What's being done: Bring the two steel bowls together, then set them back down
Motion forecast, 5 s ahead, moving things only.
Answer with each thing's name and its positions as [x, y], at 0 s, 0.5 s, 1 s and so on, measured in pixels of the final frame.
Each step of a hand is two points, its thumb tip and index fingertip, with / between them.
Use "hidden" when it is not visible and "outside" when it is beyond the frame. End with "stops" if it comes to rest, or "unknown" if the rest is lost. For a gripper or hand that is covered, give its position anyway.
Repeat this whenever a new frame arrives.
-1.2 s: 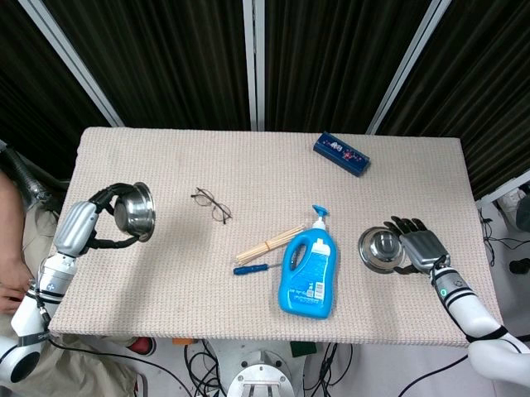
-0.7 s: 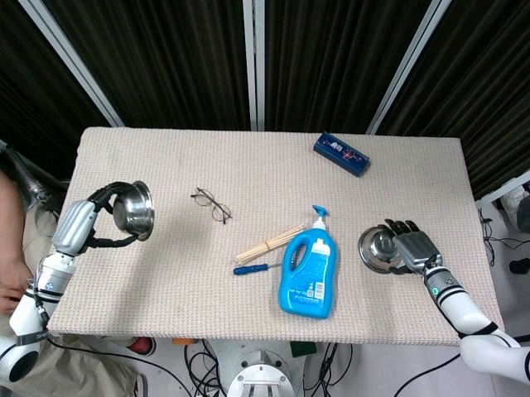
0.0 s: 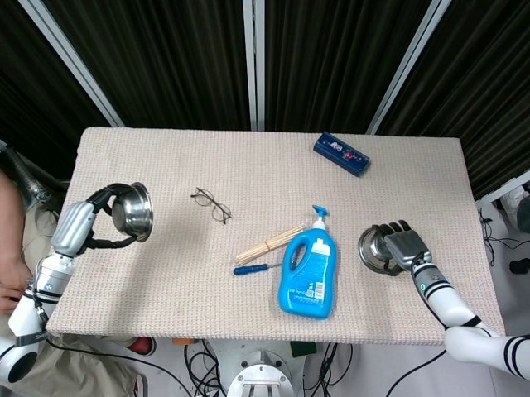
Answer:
steel bowl: [132, 212] [131, 210] [154, 207] [189, 204] [223, 200] [235, 207] [239, 209] [220, 200] [154, 197] [133, 213] [127, 228]
steel bowl: [382, 250] [386, 237] [369, 216] [324, 206] [267, 204] [262, 206] [260, 209] [277, 198] [340, 198] [376, 225] [400, 252]
left robot hand: [135, 238]/[134, 189] [135, 237]/[131, 187] [159, 235]/[156, 180] [192, 233]/[190, 175] [224, 231]/[221, 172] [235, 237]/[235, 180] [239, 238]/[240, 181] [221, 231]/[220, 174] [155, 223]/[152, 174] [131, 234]/[131, 193] [123, 247]/[126, 213]
right robot hand: [386, 265]/[373, 227] [388, 256]/[384, 214] [363, 240]/[369, 193] [318, 231]/[326, 183] [271, 227]/[273, 182] [262, 229]/[265, 184] [259, 231]/[262, 187] [278, 222]/[281, 176] [340, 225]/[343, 171] [375, 250]/[376, 200] [400, 273]/[397, 232]

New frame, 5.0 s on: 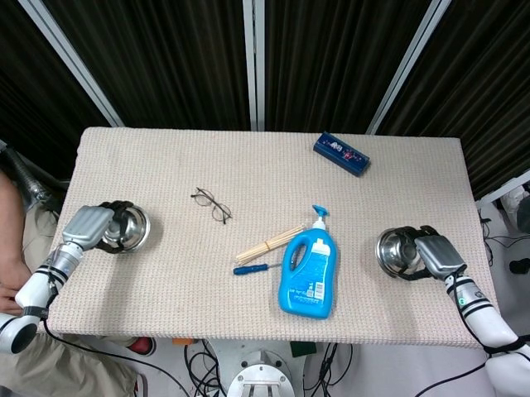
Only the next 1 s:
steel bowl: [127, 228] [136, 228] [143, 226]
left robot hand: [123, 247]/[126, 213] [125, 245]/[124, 201] [123, 241]/[118, 183]
right robot hand: [400, 273]/[397, 232] [406, 270]/[408, 223] [417, 266]/[424, 209]

